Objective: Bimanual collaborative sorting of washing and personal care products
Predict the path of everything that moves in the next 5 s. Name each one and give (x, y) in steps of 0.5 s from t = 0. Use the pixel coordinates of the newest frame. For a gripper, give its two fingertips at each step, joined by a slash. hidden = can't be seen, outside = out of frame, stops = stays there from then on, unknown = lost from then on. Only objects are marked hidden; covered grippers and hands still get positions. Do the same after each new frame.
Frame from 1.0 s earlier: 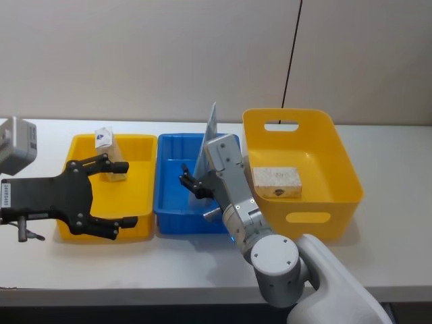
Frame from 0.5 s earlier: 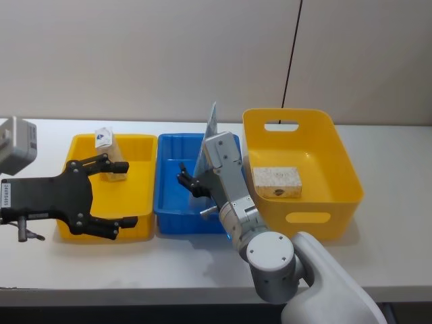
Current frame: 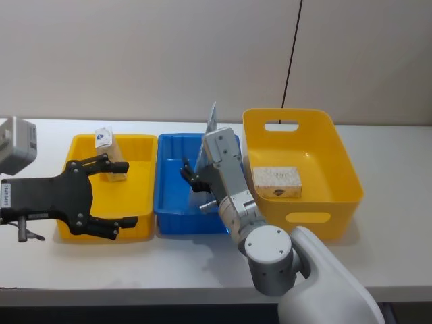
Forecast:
white and light blue tube: (203, 170) (205, 169) (215, 166) (219, 165) (224, 149) (240, 120) (264, 100) (281, 101) (324, 157) (294, 205) (294, 207)
robot's right gripper: (185, 158)/(218, 144) (197, 150)/(212, 143) (209, 145)/(210, 145) (213, 144)/(214, 143) (219, 112)/(221, 112) (242, 76)/(243, 76) (268, 61)/(270, 61) (285, 64)/(286, 64) (287, 69)/(300, 66) (275, 70)/(309, 62) (278, 92)/(323, 78)

